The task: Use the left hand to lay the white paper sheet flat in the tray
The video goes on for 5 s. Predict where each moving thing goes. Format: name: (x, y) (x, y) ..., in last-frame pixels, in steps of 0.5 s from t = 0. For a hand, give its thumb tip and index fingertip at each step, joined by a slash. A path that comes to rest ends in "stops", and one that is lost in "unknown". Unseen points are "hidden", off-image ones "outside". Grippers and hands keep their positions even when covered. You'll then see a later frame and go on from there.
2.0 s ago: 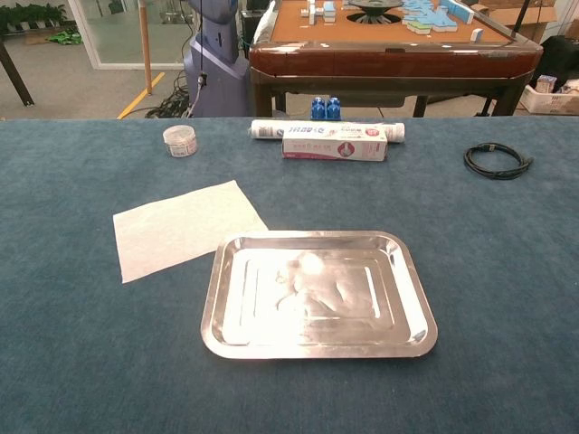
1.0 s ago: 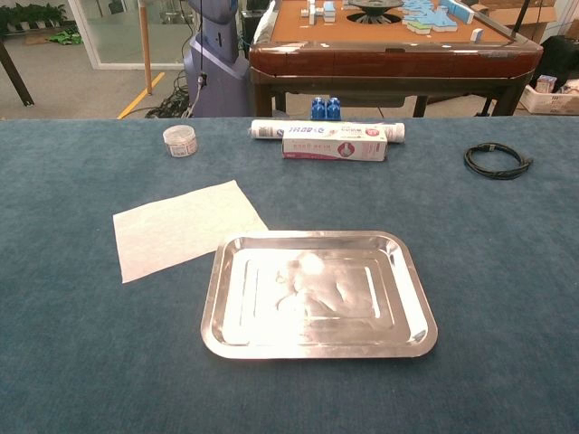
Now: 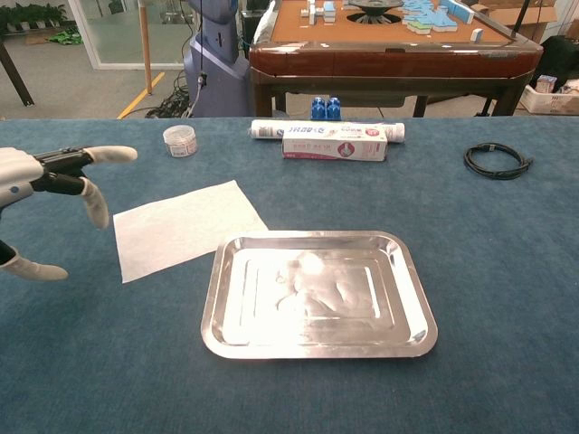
left robot hand: (65, 275)/(103, 226) (107, 274)/(143, 228) (113, 272)/(142, 234) (106, 272)/(132, 237) (100, 271)/(125, 238) (101, 273)/(124, 240) (106, 272)/(127, 240) (112, 272)/(131, 241) (117, 272)/(134, 242) (121, 272)/(136, 245) (125, 272)/(138, 248)

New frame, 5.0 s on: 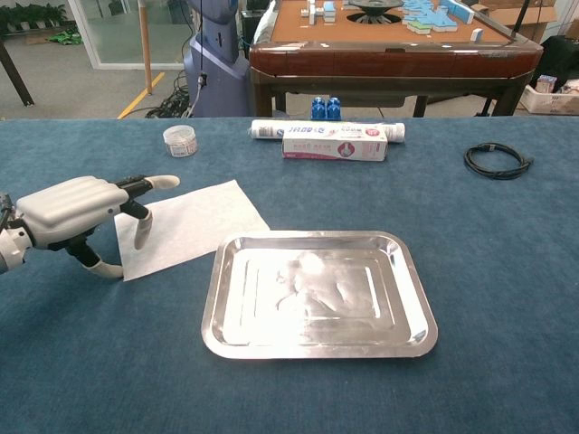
white paper sheet: (185, 228) (186, 227) (187, 226) (189, 225) (198, 216) (198, 214) (194, 211) (191, 213) (193, 222) (199, 242) (204, 262)
left robot hand: (125, 272)/(138, 248) (128, 272)/(137, 249) (130, 271)/(136, 251) (133, 270)/(132, 251) (138, 254)/(134, 246) (136, 249)/(131, 243) (129, 237)/(125, 231) (131, 231)/(124, 224) (141, 238)/(130, 232) (152, 260)/(136, 256) (156, 293)/(133, 291)

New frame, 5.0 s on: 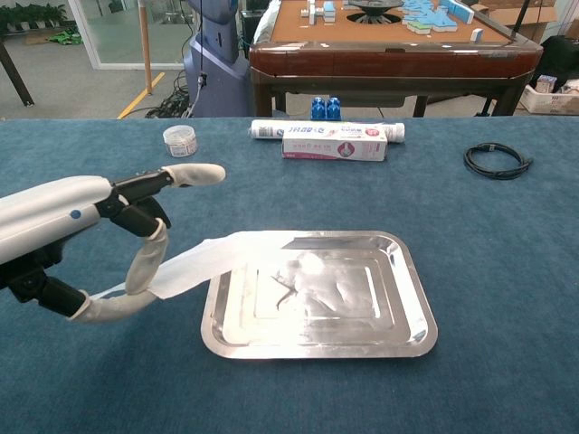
white paper sheet: (204, 262) (191, 270) (198, 277) (209, 291) (207, 291) (193, 269) (201, 241) (230, 220) (256, 221) (286, 257) (292, 302)
left robot hand: (156, 293)/(133, 291) (163, 292)/(141, 292) (196, 293)/(173, 293) (237, 308)/(213, 307) (262, 305)/(240, 305) (265, 257)/(245, 255) (265, 199)/(244, 197) (282, 160)/(260, 160) (308, 158)/(285, 158) (340, 197)/(315, 196) (359, 267)/(331, 264)

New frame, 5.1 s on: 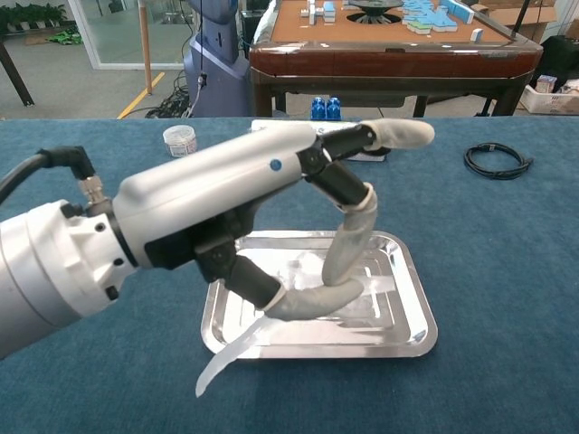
white paper sheet: (289, 312) (269, 316) (258, 309) (249, 300) (247, 310) (252, 311) (256, 298) (267, 292) (281, 291) stops
left robot hand: (361, 285)/(332, 282) (309, 354)/(286, 348) (262, 362)/(242, 356) (221, 348)/(201, 343) (211, 363)/(190, 358) (215, 365)/(195, 360) (215, 353)/(196, 349) (210, 352)/(226, 308) (204, 358)/(278, 247) (204, 313)/(270, 234) (222, 282)/(272, 272)

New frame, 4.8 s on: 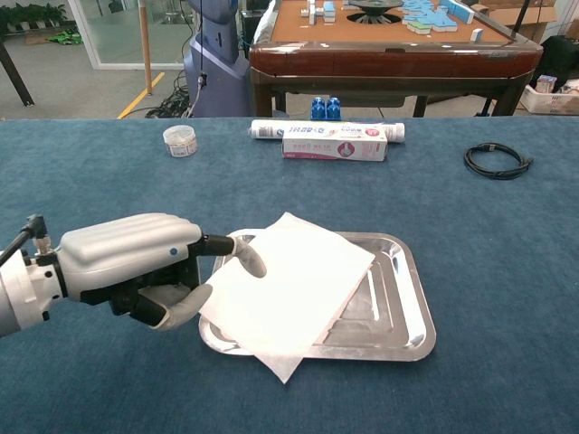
white paper sheet: (281, 291) (281, 291) (281, 291) (281, 291) (283, 292) (283, 293) (285, 300) (291, 312) (293, 316) stops
left robot hand: (210, 288)/(262, 275) (240, 273)/(286, 267) (261, 264)/(298, 256) (256, 265)/(289, 257) (262, 272)/(293, 264) (268, 282)/(300, 275) (275, 295)/(307, 289) (287, 307)/(321, 303) (279, 282)/(311, 279) (270, 269)/(297, 264) (268, 269)/(294, 263)

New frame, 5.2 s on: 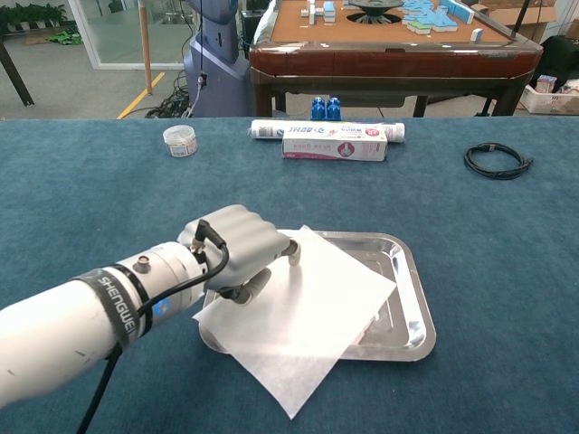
white paper sheet: (296, 315) (306, 316) (318, 316) (328, 316) stops
left robot hand: (269, 270)/(294, 264) (282, 274)/(306, 268) (296, 276)/(320, 268) (311, 276)/(334, 266) (308, 271)/(334, 261) (289, 277)/(321, 267) (265, 303)/(302, 293) (261, 323)/(297, 313) (252, 324)/(288, 316) (245, 323)/(280, 316) (246, 320)/(280, 314)

